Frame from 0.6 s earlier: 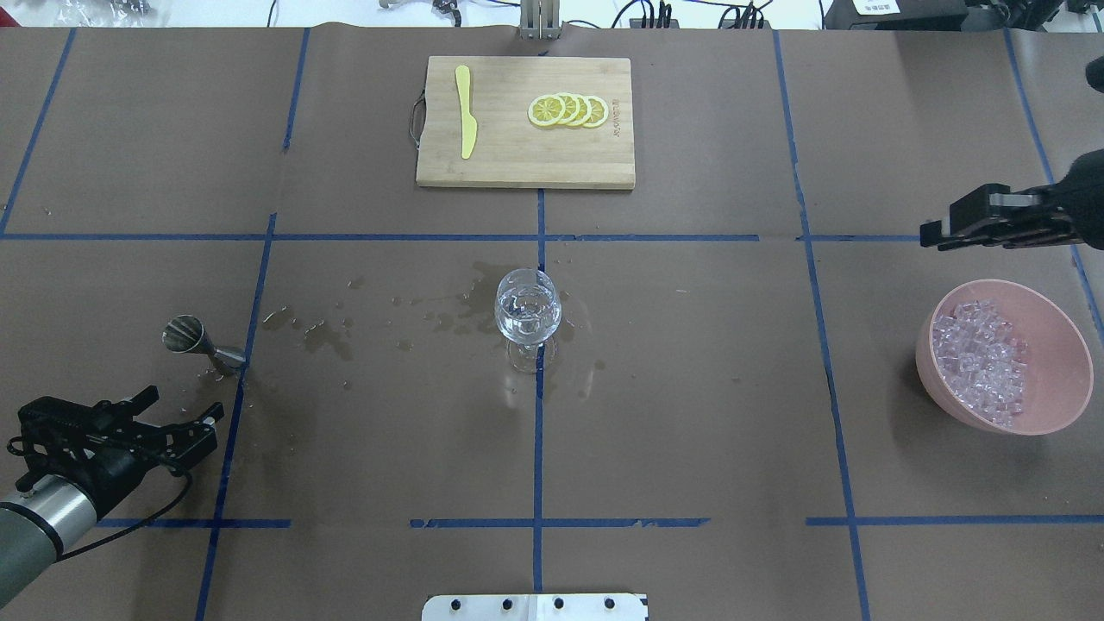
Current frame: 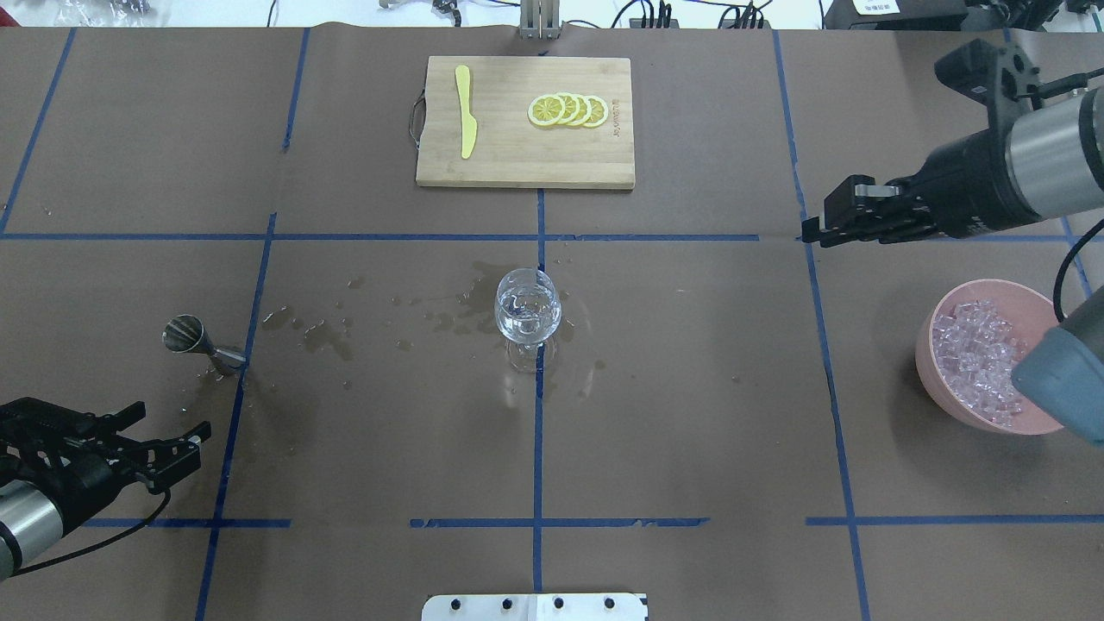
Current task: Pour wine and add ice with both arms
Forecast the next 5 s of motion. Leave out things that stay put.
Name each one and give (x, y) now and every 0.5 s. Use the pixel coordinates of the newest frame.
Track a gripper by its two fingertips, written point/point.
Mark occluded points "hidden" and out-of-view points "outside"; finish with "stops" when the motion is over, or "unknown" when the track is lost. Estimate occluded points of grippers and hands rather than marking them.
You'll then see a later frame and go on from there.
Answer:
clear ice cube: (806, 238) (718, 249) (631, 260) (550, 266) (516, 275) (512, 286) (516, 292) (521, 300) (527, 310) stops
robot's left gripper: (149, 408)/(210, 427) (137, 440)/(200, 463) (123, 461)/(188, 486) (99, 470)/(173, 496) (34, 413)/(111, 448) outside/(43, 355) outside/(24, 281) outside outside outside outside
robot's right gripper: (806, 234)/(820, 237) (729, 225)/(744, 228) (629, 251)/(645, 255) (552, 260)/(569, 263) (514, 265)/(531, 269) (510, 275)/(527, 278) (511, 284)/(528, 287) (502, 278)/(544, 286) (504, 266)/(583, 283) (584, 231)/(668, 245) (741, 170)/(828, 165)

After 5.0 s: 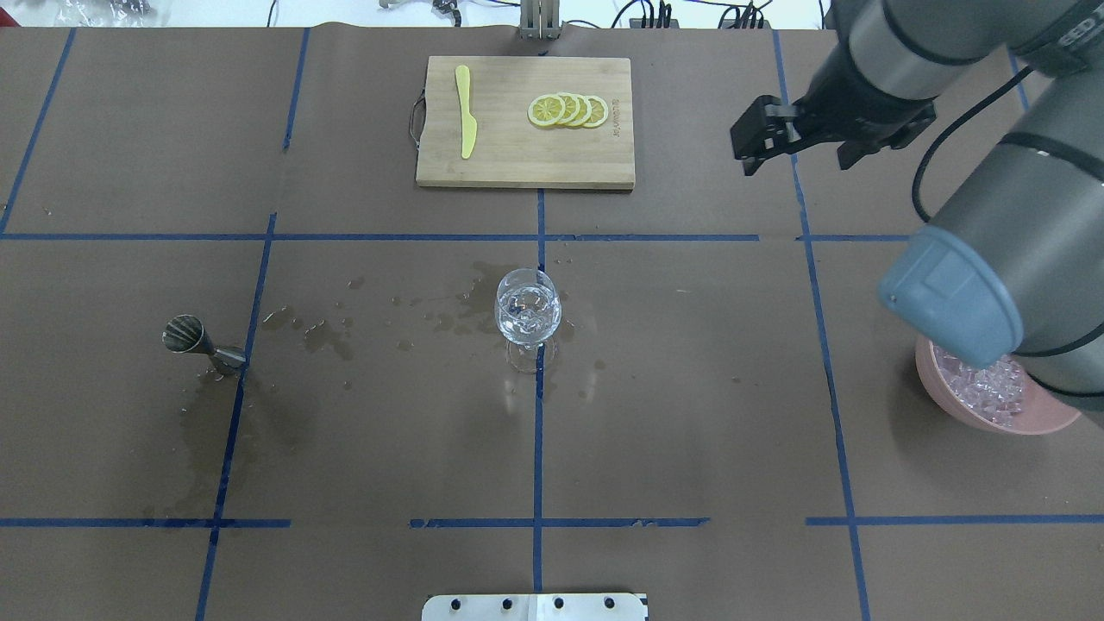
robot's right gripper: (751, 168)/(838, 162) (952, 150)/(1035, 125) outside outside outside outside stops

